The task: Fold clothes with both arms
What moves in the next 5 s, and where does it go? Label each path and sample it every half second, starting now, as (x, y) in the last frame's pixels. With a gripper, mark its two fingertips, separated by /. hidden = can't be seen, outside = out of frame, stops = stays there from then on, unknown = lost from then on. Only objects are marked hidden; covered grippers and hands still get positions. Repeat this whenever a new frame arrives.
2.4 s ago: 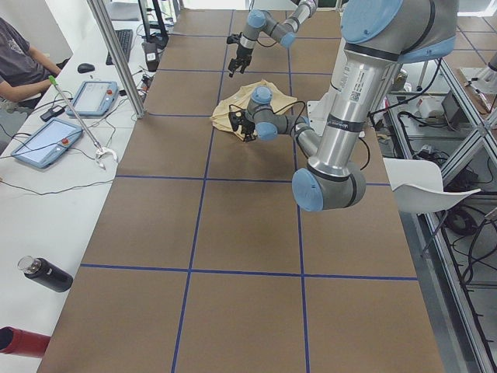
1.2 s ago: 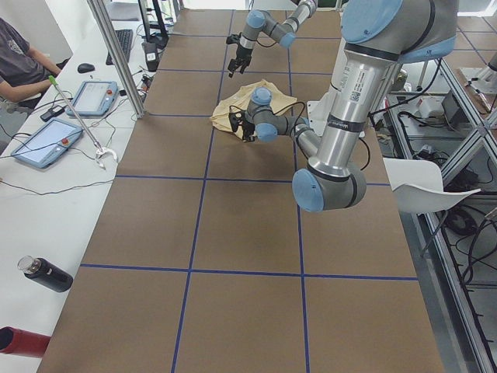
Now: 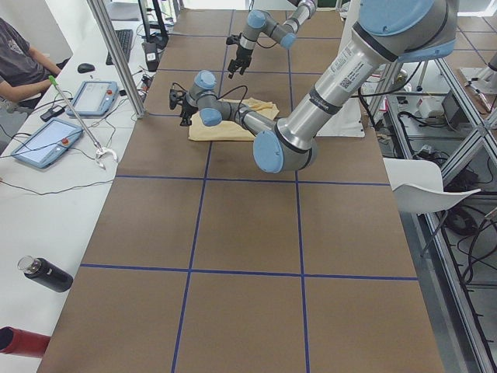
robot's left gripper: (182, 124)/(182, 120) (190, 125)/(190, 117) (191, 124)/(192, 116) (191, 124)/(192, 116) (192, 124)/(193, 116) (192, 124)/(192, 115) (192, 123)/(193, 114) (192, 123)/(193, 114) (192, 122)/(193, 114) (211, 120)/(209, 111) (246, 121)/(241, 113)
robot's right gripper: (231, 79)/(241, 75) (240, 92)/(249, 88) (256, 104)/(263, 98) (263, 108)/(271, 102) (264, 108)/(273, 103) (265, 107)/(275, 103) (267, 109)/(276, 105) (269, 109)/(273, 107) (270, 106)/(271, 106) (272, 103)/(273, 102) (274, 102)/(275, 102)

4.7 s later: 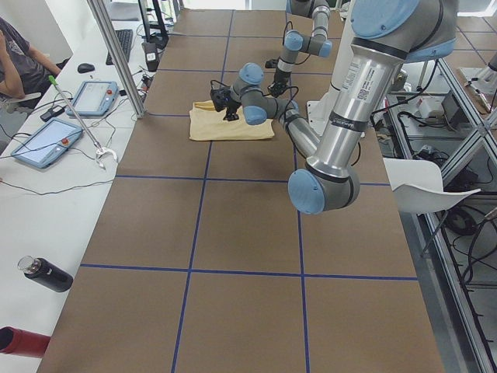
robot's left gripper: (228, 119)/(225, 111) (256, 129)/(252, 121) (271, 136)/(266, 128) (276, 137)/(271, 129) (278, 138)/(274, 131) (276, 134)/(275, 134) (278, 117)/(278, 117) (275, 102)/(275, 102) (246, 104)/(246, 104) (223, 116)/(223, 116) (209, 125)/(209, 125)
robot's right gripper: (274, 102)/(274, 102) (275, 102)/(275, 102) (275, 101)/(275, 101) (275, 101)/(275, 101) (275, 101)/(275, 101) (275, 101)/(276, 101) (276, 95)/(277, 95) (270, 86)/(271, 86) (244, 83)/(244, 83) (224, 92)/(225, 92) (209, 99)/(210, 99)

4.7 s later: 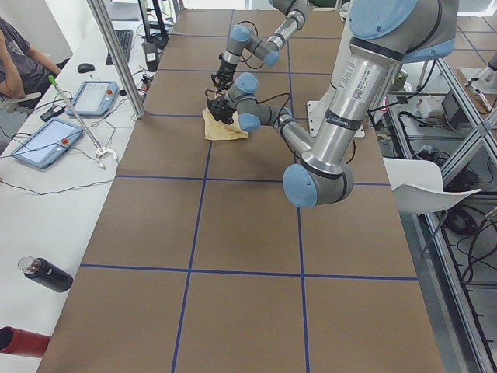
robot's left gripper: (216, 121)/(216, 121) (203, 129)/(203, 129) (190, 138)/(186, 127) (180, 146)/(178, 128) (167, 175)/(176, 157) (161, 212)/(177, 192) (159, 220)/(176, 197) (170, 218)/(187, 195) (177, 228)/(194, 205) (182, 229)/(198, 206) (187, 234)/(203, 212)
robot's right gripper: (217, 96)/(217, 97) (205, 100)/(206, 100) (181, 83)/(195, 87) (180, 64)/(194, 64) (195, 33)/(201, 28) (215, 10)/(215, 4) (223, 4)/outside (228, 4)/outside (230, 4)/outside (230, 4)/outside (235, 8)/(234, 2)

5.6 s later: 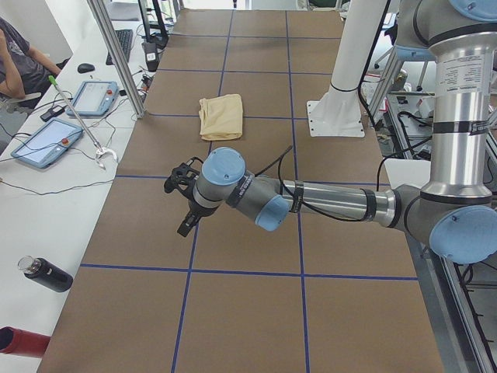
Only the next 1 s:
robot's left gripper: (185, 231)/(202, 208) (179, 232)/(196, 210) (189, 244)/(202, 220)

